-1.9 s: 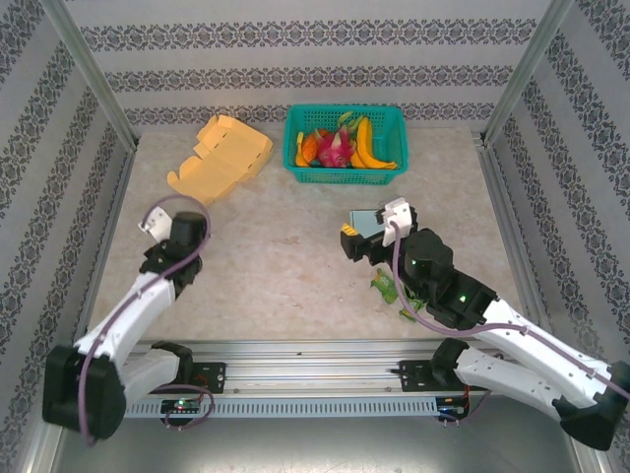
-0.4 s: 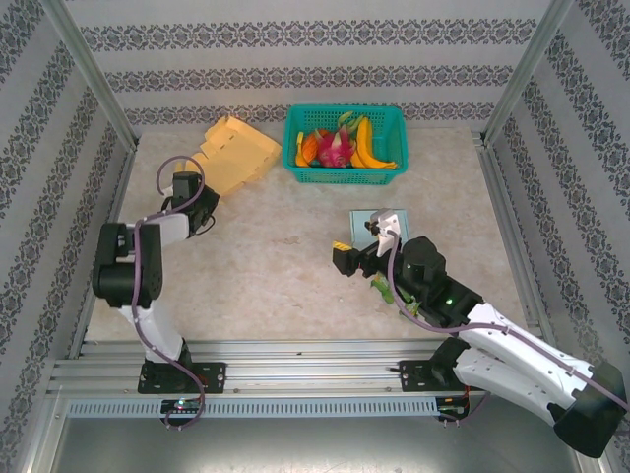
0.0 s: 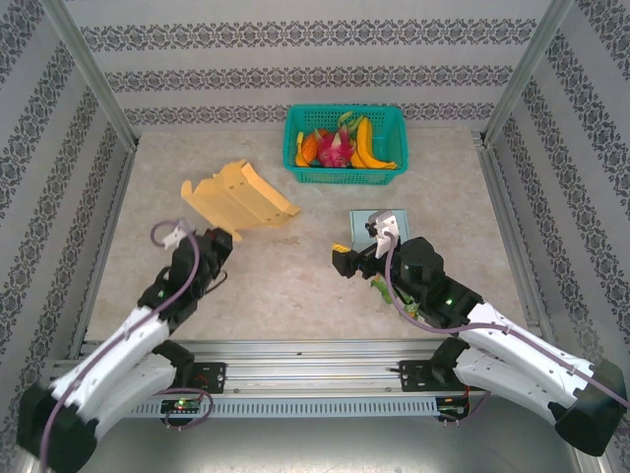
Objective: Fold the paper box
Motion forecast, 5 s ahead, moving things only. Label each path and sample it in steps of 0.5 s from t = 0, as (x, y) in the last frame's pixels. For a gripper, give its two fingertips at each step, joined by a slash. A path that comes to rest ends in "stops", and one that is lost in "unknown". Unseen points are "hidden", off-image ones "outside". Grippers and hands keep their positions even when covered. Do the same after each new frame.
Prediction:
orange paper box: (240, 200) (285, 240) (290, 247) (290, 248) (292, 250) (297, 254) (292, 237) (282, 250) (289, 260) stops
light blue box: (380, 229) (380, 229) (381, 229) (381, 229) (388, 224) (406, 214) stops
robot's left gripper: (226, 232)/(226, 231) (260, 277)/(270, 270) (248, 249)/(278, 239) (256, 205)/(284, 212) (281, 195)/(296, 204) (284, 209)/(284, 209) (243, 214)/(243, 214) (226, 243)/(227, 243) (234, 246)/(234, 246) stops
robot's right gripper: (334, 245)/(365, 227) (331, 244)/(364, 229) (349, 237)/(382, 232) (346, 240)/(378, 234) (346, 238)/(378, 232) (344, 239)/(376, 233) (328, 229)/(349, 219) (311, 236)/(310, 212) (300, 209)/(295, 191) (300, 211)/(295, 200) (301, 212)/(298, 205)

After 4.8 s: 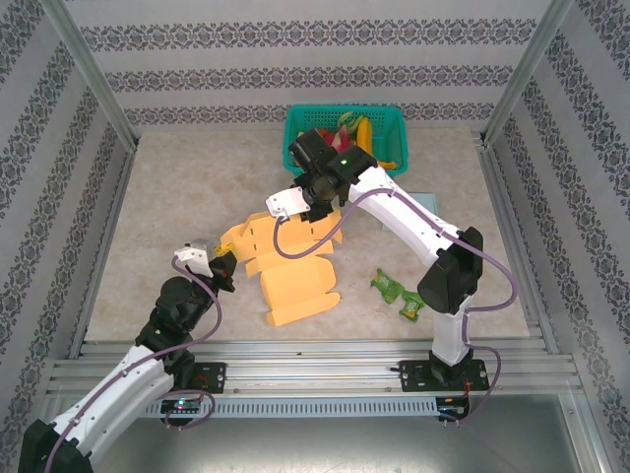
orange paper box: (288, 259) (288, 258) (300, 253) (313, 251) (318, 251) (316, 247) (315, 250) (314, 252) (312, 254) (309, 253) (310, 247)
robot's left gripper: (232, 246)/(232, 246) (232, 245)/(232, 246) (225, 244)/(237, 246) (233, 240)/(246, 241) (290, 246)/(299, 249) (264, 225)/(271, 225) (262, 222)/(269, 223) (277, 219)/(284, 219) (264, 230)/(271, 230) (254, 240)/(261, 240) (270, 242)/(277, 242)
robot's right gripper: (301, 213)/(298, 205) (299, 206)/(299, 206) (308, 204)/(308, 204) (326, 206)/(326, 206) (328, 203)/(328, 203) (334, 206)/(334, 206) (330, 208)/(330, 208) stops

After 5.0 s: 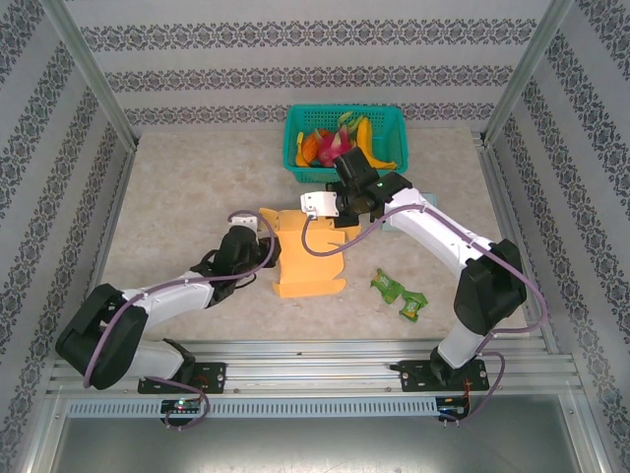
orange paper box: (310, 247) (309, 249) (309, 252) (308, 259) (307, 264) (307, 263) (306, 262) (307, 261) stops
robot's left gripper: (270, 242)/(277, 242) (277, 242)/(284, 241) (262, 238)/(270, 238) (233, 257)/(243, 257) (239, 261)/(250, 261) (247, 259)/(259, 260) (251, 258)/(263, 260) (256, 257)/(266, 258) (262, 256)/(272, 258) (259, 253)/(268, 254) (272, 251)/(281, 253)
robot's right gripper: (326, 211)/(326, 211) (326, 218)/(326, 218) (327, 218)/(327, 218) (318, 224)/(318, 224) (313, 220)/(313, 220) stops

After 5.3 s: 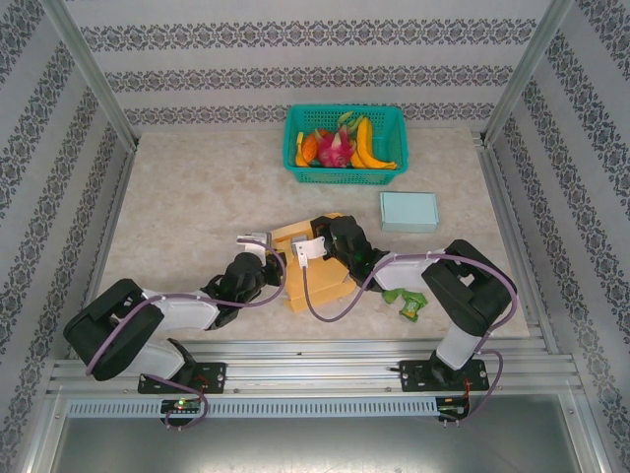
orange paper box: (312, 259) (313, 259) (309, 259) (297, 260) (294, 260) (296, 259) (299, 259) (300, 258) (298, 257) (292, 258) (292, 258)
robot's left gripper: (276, 252)/(283, 253) (274, 253)/(286, 254) (265, 247)/(276, 248) (256, 242)/(261, 241) (253, 241)/(259, 240) (252, 243)/(261, 240) (249, 244)/(267, 241) (253, 242)/(271, 242) (263, 232)/(265, 231) (257, 232)/(262, 231) (252, 236)/(265, 234)

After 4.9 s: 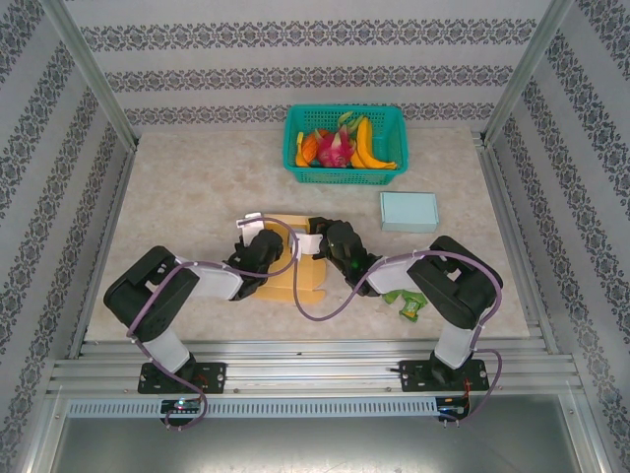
robot's left gripper: (253, 234)/(265, 232) (259, 237)/(262, 237) (259, 239)/(261, 239) (253, 242)/(255, 242) (246, 245)/(248, 244) (245, 247)/(247, 246) (248, 251)/(250, 251) (249, 252)/(251, 252) (253, 250)/(255, 250) (256, 251)/(258, 251) (258, 251)/(260, 251)
robot's right gripper: (308, 222)/(308, 222) (307, 223)/(307, 223) (305, 231)/(307, 223) (310, 236)/(319, 220) (303, 232)/(319, 225) (291, 229)/(308, 225) (286, 231)/(302, 229) (286, 236)/(299, 235) (311, 248)/(326, 246) stops

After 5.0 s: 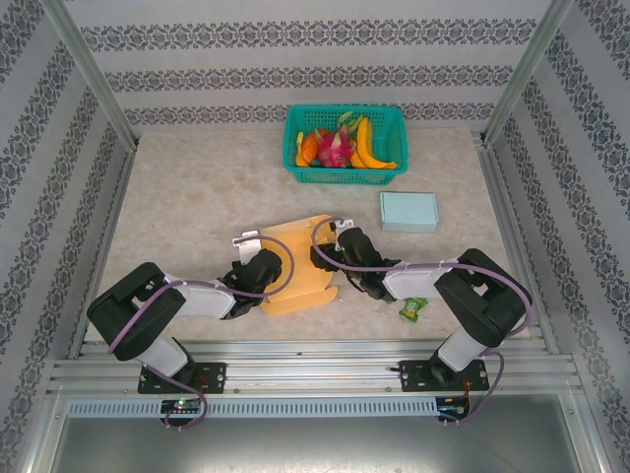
robot's right gripper: (314, 248)/(330, 246) (299, 254)/(313, 250) (292, 255)/(306, 251) (294, 257)/(308, 252) (307, 258)/(321, 252) (359, 253)/(378, 248) (350, 255)/(366, 249) (339, 263)/(354, 253) (333, 261)/(347, 249) (342, 256)/(358, 244) (339, 263)/(354, 251)

